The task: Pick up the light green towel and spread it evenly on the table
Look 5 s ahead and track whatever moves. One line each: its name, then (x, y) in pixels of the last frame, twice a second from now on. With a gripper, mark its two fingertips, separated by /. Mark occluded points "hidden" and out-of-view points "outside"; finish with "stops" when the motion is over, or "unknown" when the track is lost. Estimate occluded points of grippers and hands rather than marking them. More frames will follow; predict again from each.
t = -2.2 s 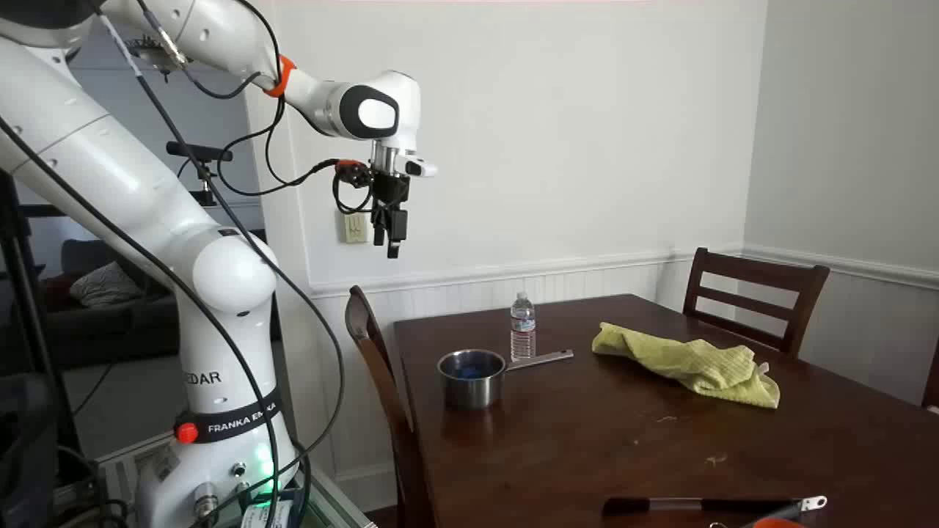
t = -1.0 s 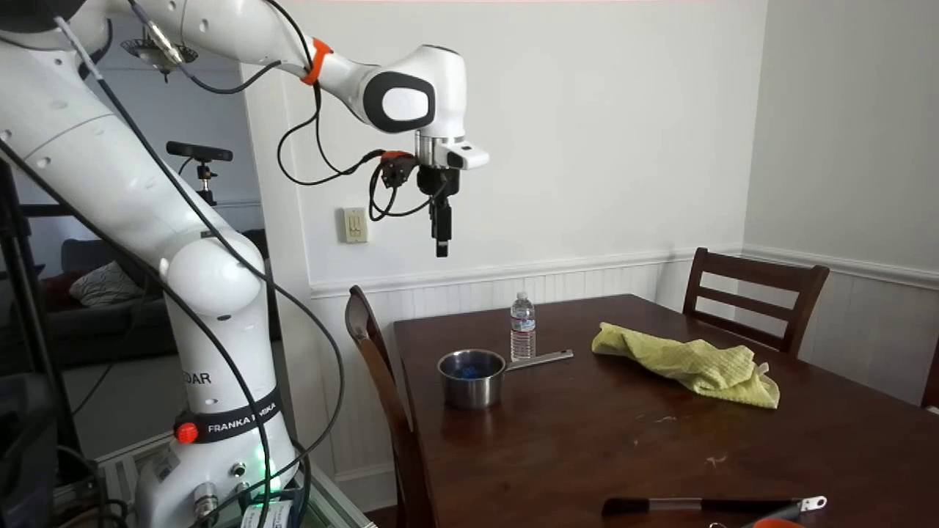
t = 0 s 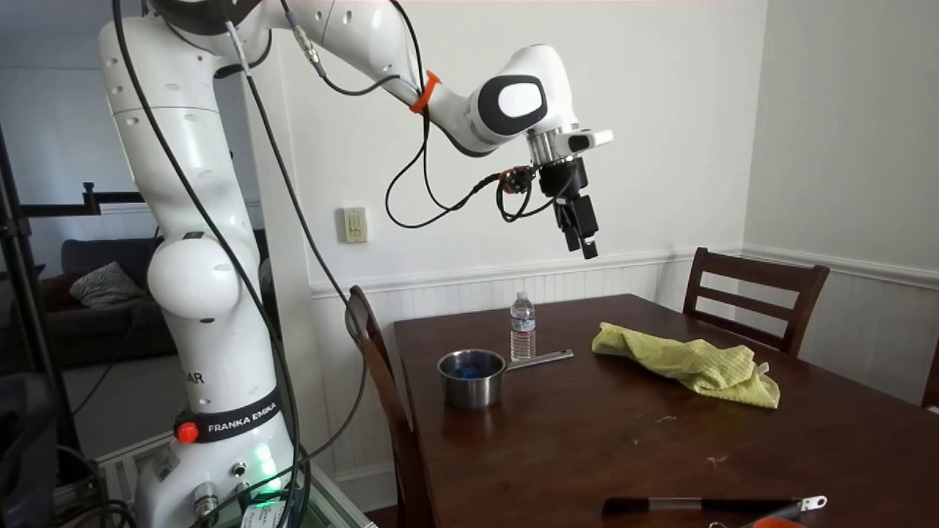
gripper: (592, 257)/(577, 251) (608, 254)/(591, 247) (657, 276)/(626, 266) (694, 290)/(657, 281) (697, 289)/(660, 280) (703, 323)/(668, 310) (719, 339)/(684, 325) (724, 339)/(693, 324) (714, 346)/(693, 325) (710, 359)/(700, 336) (710, 357)/(706, 347)

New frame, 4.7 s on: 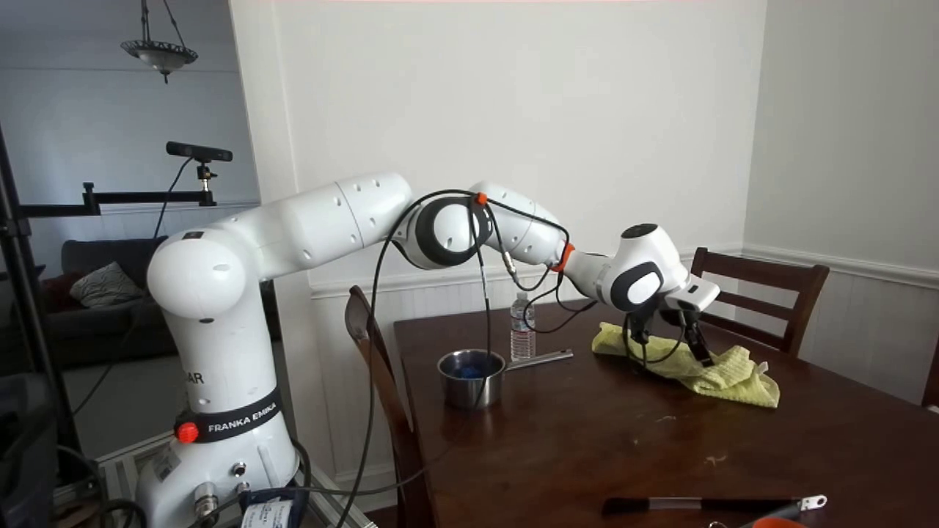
gripper: (708, 364)/(702, 347) (710, 349)/(709, 346) (709, 353)/(707, 346) (704, 352)/(698, 336) (725, 368)/(711, 342) (700, 367)/(688, 336) (705, 373)/(694, 340) (704, 382)/(699, 363) (703, 365)/(702, 363) (686, 304)/(685, 302) (662, 292)/(660, 291)

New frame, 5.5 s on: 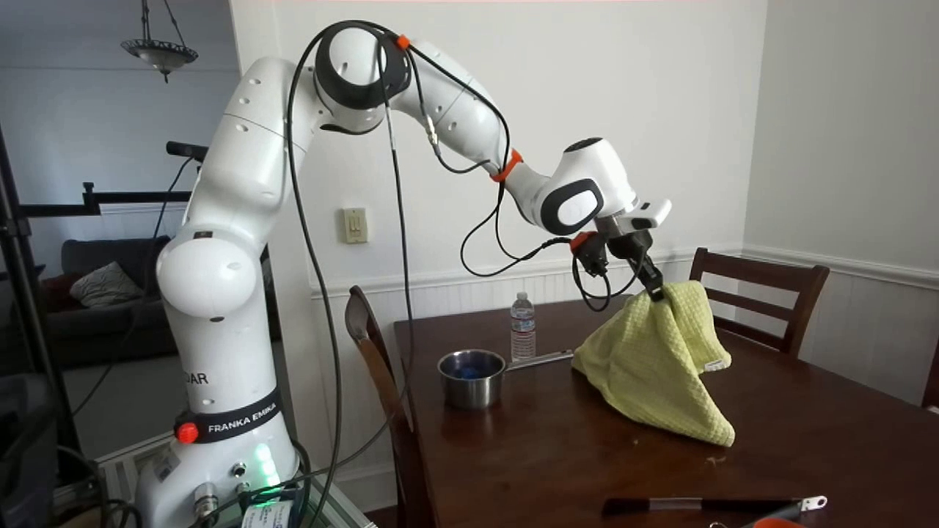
light green towel: (657, 361) (673, 382) (672, 399) (666, 418) stops
gripper: (658, 298)/(657, 297) (680, 314)/(679, 314) (673, 325)/(672, 324) (679, 310)/(676, 303) (665, 319)/(661, 297) (628, 321)/(617, 302) (624, 332)/(608, 315) (622, 331)/(603, 322) (627, 353)/(604, 341) (627, 366)/(603, 354) (619, 366)/(608, 360)

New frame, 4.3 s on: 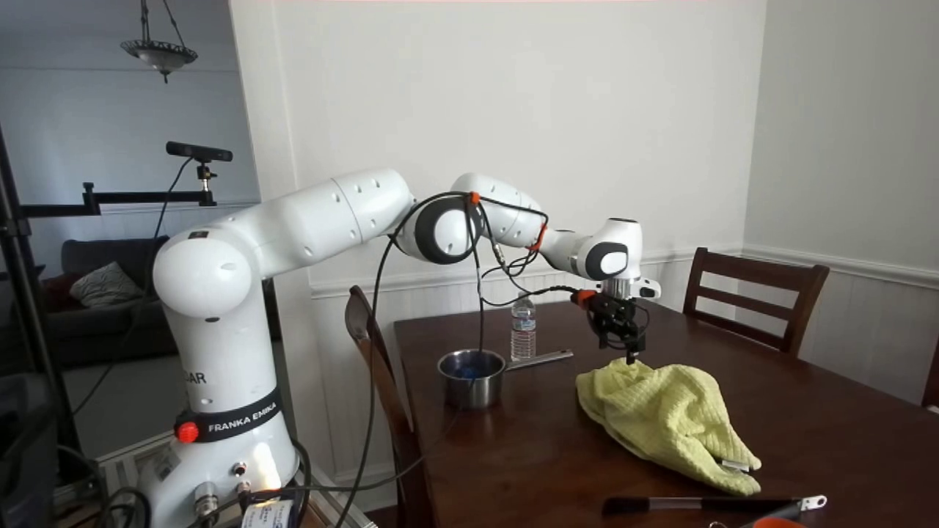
light green towel: (666, 418) (666, 418) (665, 418) (657, 397) (646, 369) (641, 365) (639, 369) stops
gripper: (629, 363)/(605, 350) (622, 367)/(605, 358) (614, 366)/(612, 364) (620, 330)/(619, 329) (616, 264)/(615, 263) (599, 266)/(597, 265) (626, 269)/(609, 266) (702, 302)/(666, 296) (739, 346)/(696, 336) (730, 345)/(687, 337) (723, 364)/(673, 359)

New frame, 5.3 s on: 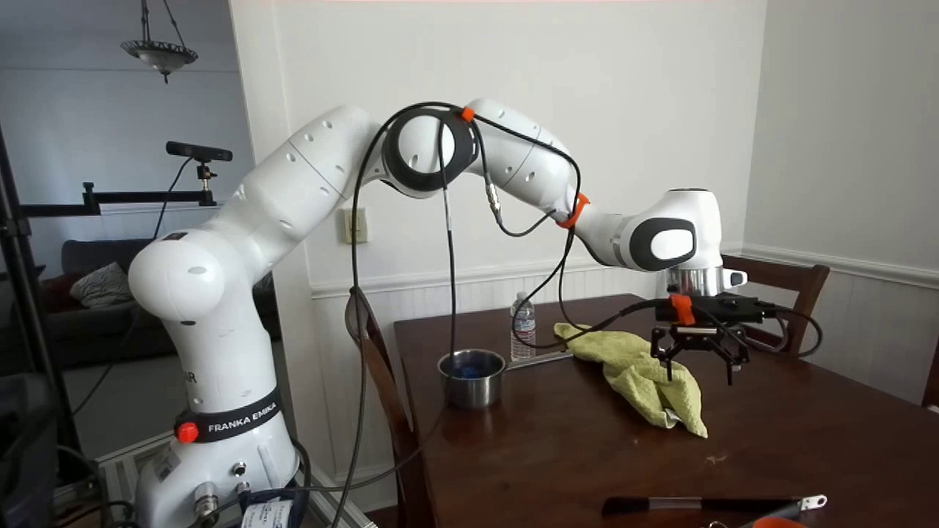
light green towel: (638, 374) (638, 374) (638, 374) (638, 374) (638, 374) (638, 374) (639, 373) (655, 369) (656, 357) (648, 370) (647, 394)
gripper: (728, 383)/(673, 379) (726, 401)/(671, 401) (706, 409)/(655, 408) (676, 424)/(641, 421) (677, 427)/(645, 424) (666, 427)/(661, 427) (672, 417)/(671, 417) (708, 347)/(707, 347) (694, 289)/(693, 289) (666, 299)/(665, 299) (620, 355)/(614, 357)

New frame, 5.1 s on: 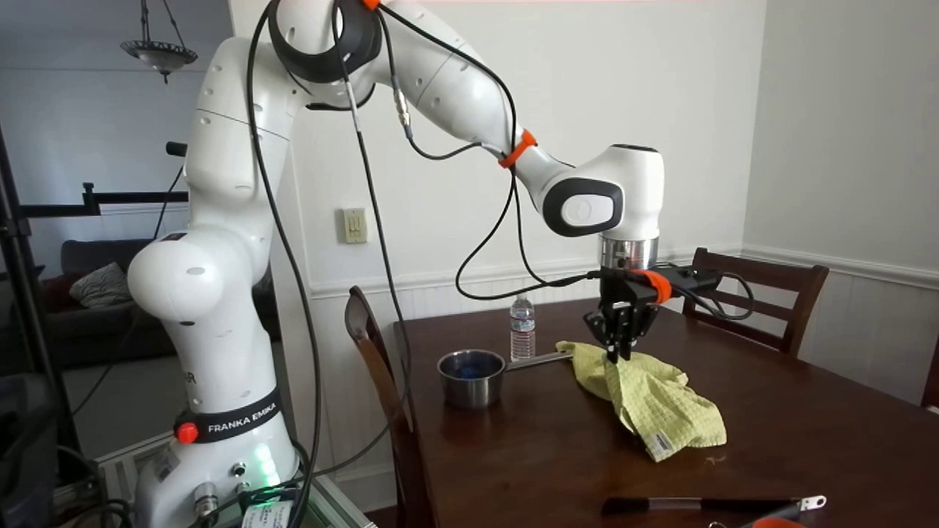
light green towel: (647, 397) (647, 406) (647, 406) (647, 406) (647, 406) (646, 407) (642, 407) (654, 412) (729, 419) (784, 438) (773, 446)
gripper: (624, 359)/(614, 361) (683, 349)/(644, 359) (726, 409)/(664, 411) (752, 446)/(689, 438) (738, 441)/(679, 430) (724, 442)/(675, 431) (710, 455)/(684, 448) (709, 455)/(707, 454) (834, 389)/(832, 389) (874, 401)/(857, 404) (830, 400)/(781, 410)

